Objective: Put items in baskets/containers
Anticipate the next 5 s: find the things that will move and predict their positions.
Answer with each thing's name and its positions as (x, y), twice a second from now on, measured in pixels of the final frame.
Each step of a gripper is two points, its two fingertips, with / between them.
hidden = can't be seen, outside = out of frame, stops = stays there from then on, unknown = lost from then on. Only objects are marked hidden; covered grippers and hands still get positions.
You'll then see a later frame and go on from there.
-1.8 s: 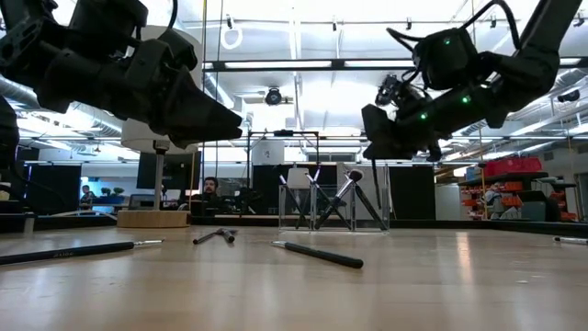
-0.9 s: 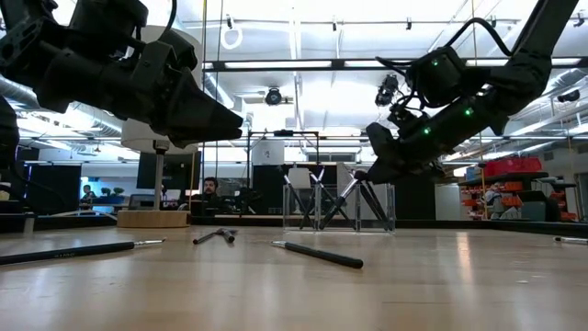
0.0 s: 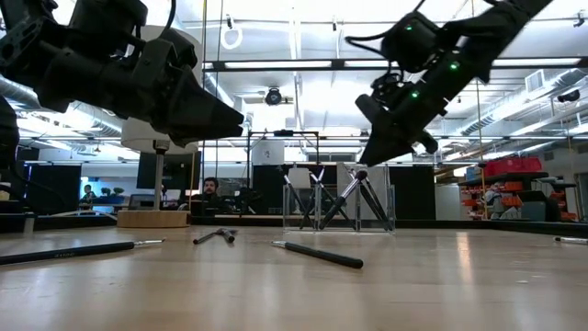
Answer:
small round-tipped makeup brush: (575, 241) (575, 241) (575, 241) (575, 241) (575, 241) (575, 241) (575, 241) (572, 242) (564, 242) (555, 246) (535, 225)
robot's right gripper: (361, 162)/(367, 164) (370, 184)/(370, 184) (333, 167)/(333, 167) (325, 152)/(325, 152) (422, 121)/(422, 121) outside outside (579, 256)/(586, 254) (563, 257)/(564, 257) (552, 250)/(553, 251) (525, 220)/(525, 220)

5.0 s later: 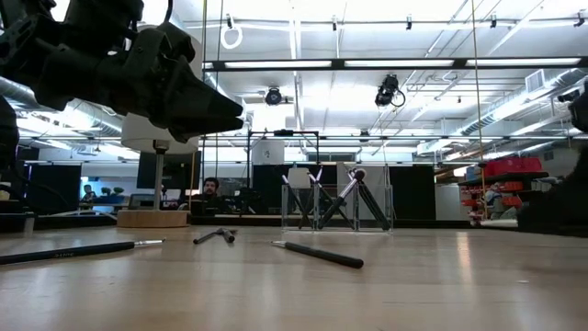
small round-tipped makeup brush: (535, 225) (483, 164) (431, 102) (389, 52) (387, 52) (378, 62) (337, 104) (288, 131) (280, 177) (283, 187) (278, 155)
robot's left gripper: (243, 124)/(242, 112) (251, 108)/(242, 96) (305, 126)/(301, 113) (350, 42)/(344, 16) (357, 40)/(355, 18) (356, 27)/(356, 25) (319, 83)/(320, 82) (282, 99)/(282, 99) (281, 150)/(282, 149) (283, 165)/(284, 164) (282, 118)/(283, 118)
robot's right gripper: (525, 220)/(525, 220) (445, 164)/(446, 164) (379, 88)/(379, 89) (359, 36)/(359, 37) (359, 34)/(359, 36) (358, 36)/(359, 40) (414, 64)/(422, 76) (411, 97)/(419, 109) (403, 105)/(410, 117) stops

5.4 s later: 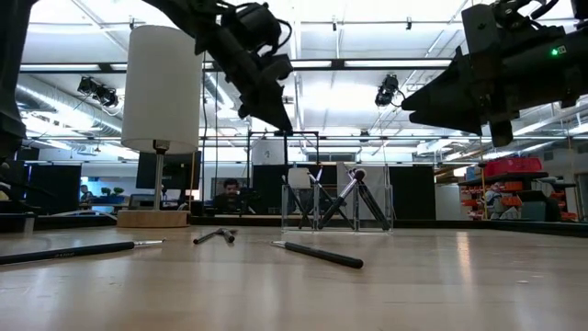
small round-tipped makeup brush: (286, 157) (300, 177) (300, 192) (297, 198) (301, 198) (305, 198) stops
bent-tip black eyeliner brush: (77, 251) (77, 251) (77, 251) (77, 251) (77, 251) (77, 251) (77, 251) (77, 251) (72, 250) (65, 250) (50, 247)
robot's left gripper: (288, 129)/(289, 128) (302, 148)/(303, 148) (301, 164)/(303, 163) (291, 166)/(298, 163) (267, 111)/(274, 108) (232, 132)/(236, 127) (153, 183)/(156, 179) (140, 182)/(139, 175) (129, 231)/(125, 234) (87, 258)/(73, 266) (77, 258)/(71, 261)
robot's right gripper: (403, 106)/(410, 118) (403, 110)/(411, 121) (403, 111)/(411, 123) (403, 111)/(410, 123) (403, 111)/(410, 123) (405, 120)/(412, 130) (404, 125)/(411, 135) (404, 126)/(412, 136) (403, 126)/(410, 139) (401, 121)/(407, 137) (404, 110)/(409, 128)

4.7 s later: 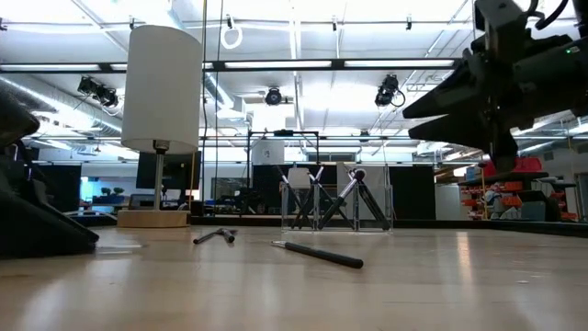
bent-tip black eyeliner brush: (62, 249) (50, 247) (44, 247) (37, 248) (39, 246) (37, 246) (39, 246) (39, 246) (49, 246) (101, 210) (155, 95)
robot's left gripper: (75, 267)/(61, 276) (77, 257)/(75, 259) (48, 265)/(47, 265) (63, 254)/(61, 255) (67, 252)/(55, 254) (35, 265)/(13, 271) (53, 261)/(40, 266) (57, 265)/(56, 266) (73, 252)/(72, 253) (132, 213)/(131, 213) (200, 77)/(199, 76)
robot's right gripper: (404, 115)/(410, 133) (402, 108)/(408, 126) (402, 108)/(408, 126) (403, 109)/(408, 126) (403, 109)/(408, 126) (403, 109)/(408, 126) (403, 110)/(408, 127) (403, 111)/(408, 128) (403, 112)/(409, 129) (403, 108)/(408, 126) (308, 101)/(316, 120)

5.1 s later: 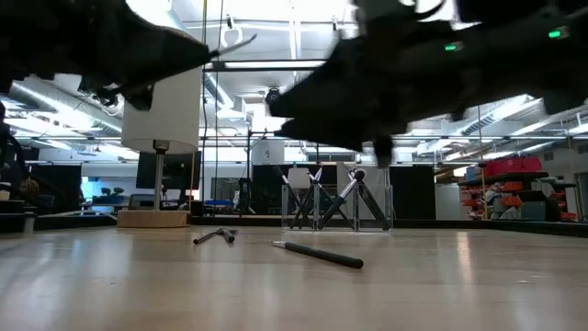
bent-tip black eyeliner brush: (165, 69) (167, 68) (167, 68) (241, 95) (325, 109) (347, 144) (347, 163) (346, 177) (345, 190) stops
robot's left gripper: (207, 60)/(206, 59) (210, 53)/(210, 51) (211, 53)/(210, 51) (212, 67)/(207, 54) (204, 124)/(196, 112) (211, 134)/(207, 123) (210, 138)/(206, 128) (209, 140)/(205, 130) (209, 141)/(205, 131) stops
robot's right gripper: (273, 110)/(284, 130) (225, 48)/(242, 76) (226, 37)/(231, 48) (255, 59)/(255, 59) (350, 68)/(350, 68) (353, 126)/(354, 127) (343, 159)/(344, 160) (339, 167)/(341, 169) (336, 162)/(346, 165) (306, 95)/(315, 104) (282, 126)/(291, 138)

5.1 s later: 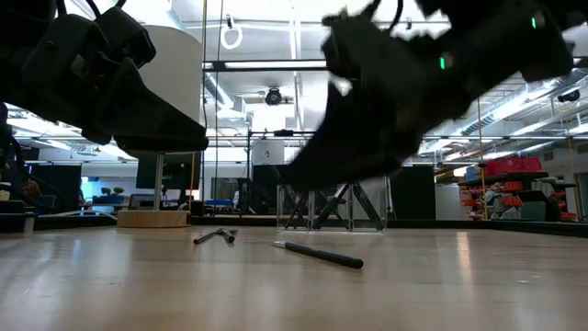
black brush with silver ferrule: (318, 254) (344, 250) (338, 247) (342, 246) (345, 231) (347, 211) (320, 50) (296, 25) (296, 25) (289, 50) (286, 124)
robot's left gripper: (207, 146)/(203, 136) (210, 150)/(208, 141) (209, 152)/(208, 142) (209, 153)/(207, 144) (209, 153)/(207, 143) (209, 154)/(207, 145) (220, 113)/(212, 98) (250, 13)/outside outside (248, 1)/outside (251, 106)/(251, 105)
robot's right gripper: (283, 175)/(295, 184) (292, 249)/(313, 245) (323, 284)/(334, 278) (330, 283)/(331, 281) (328, 277)/(329, 277) (316, 210)/(316, 210) (283, 35)/(283, 36) outside outside (255, 19)/(256, 28) (297, 98)/(303, 110)

